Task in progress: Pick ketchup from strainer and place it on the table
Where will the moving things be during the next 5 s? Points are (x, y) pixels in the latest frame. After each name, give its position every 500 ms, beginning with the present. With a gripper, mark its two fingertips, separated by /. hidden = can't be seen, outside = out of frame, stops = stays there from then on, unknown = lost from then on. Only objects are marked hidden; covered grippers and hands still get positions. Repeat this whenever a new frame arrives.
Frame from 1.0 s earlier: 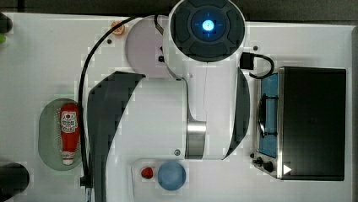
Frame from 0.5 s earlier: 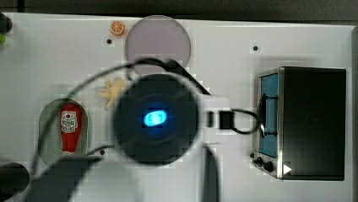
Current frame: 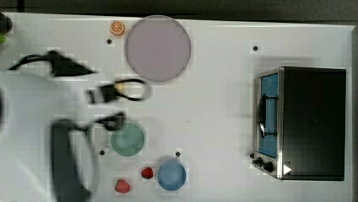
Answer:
red ketchup bottle: hidden (70, 132) (70, 132) (70, 132) (70, 132) (70, 131) (69, 127) (69, 112) (83, 94) hidden hidden
gripper: (113, 115)/(78, 97) (61, 142)/(29, 137) (61, 134)/(31, 135) (74, 136)/(47, 136) (79, 141)/(54, 141) (79, 137)/(57, 136) (76, 135)/(59, 134) (63, 121)/(43, 118) (104, 104)/(85, 96) (178, 105)/(165, 91) (204, 117)/(194, 102)

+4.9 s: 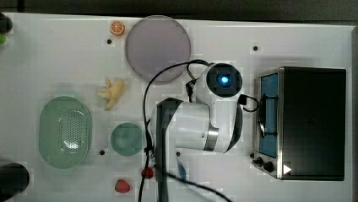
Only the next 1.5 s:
gripper: (205, 113)/(194, 99) (197, 134)/(182, 116) (194, 118)/(175, 98) (198, 86)/(170, 57)

